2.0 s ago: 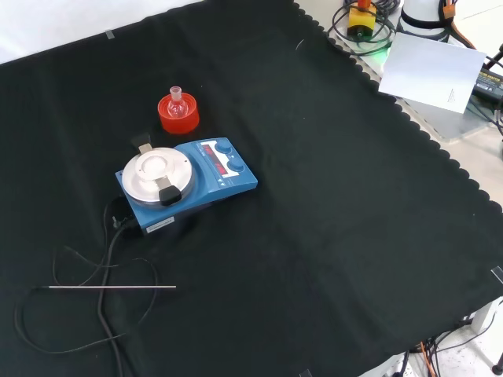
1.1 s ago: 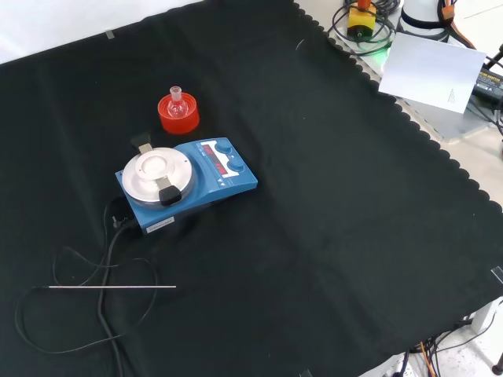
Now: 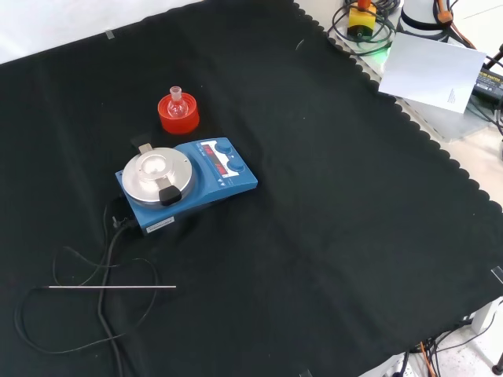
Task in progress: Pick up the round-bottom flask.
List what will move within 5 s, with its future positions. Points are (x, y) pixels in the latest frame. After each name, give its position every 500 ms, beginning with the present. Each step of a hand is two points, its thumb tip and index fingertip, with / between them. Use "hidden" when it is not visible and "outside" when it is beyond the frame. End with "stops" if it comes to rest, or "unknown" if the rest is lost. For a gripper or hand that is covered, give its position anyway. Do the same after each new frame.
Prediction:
white robot hand: outside (219, 23)/(178, 11) (217, 56)/(178, 42) (215, 65)/(176, 50) (212, 82)/(174, 68) (207, 92)/(169, 79) (200, 95)/(163, 80) (193, 96)/(157, 81) (189, 97)/(156, 83) (189, 99)/(166, 90) (189, 100)/(166, 90)

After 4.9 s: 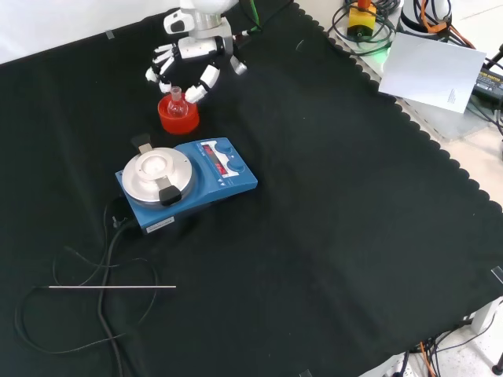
glass round-bottom flask: (178, 104) (178, 104) (177, 105) (177, 106) (177, 106) (177, 106) (177, 106) (177, 106) (177, 106) (176, 97) (175, 88)
white robot hand: (189, 100)/(166, 90) (189, 100)/(165, 90) (185, 97)/(171, 90) (184, 97)/(170, 89) (187, 101)/(158, 88) (187, 105)/(157, 92) (186, 108)/(160, 97) (184, 108)/(162, 98) (183, 108)/(164, 100) (182, 97)/(164, 90) (182, 87)/(164, 80)

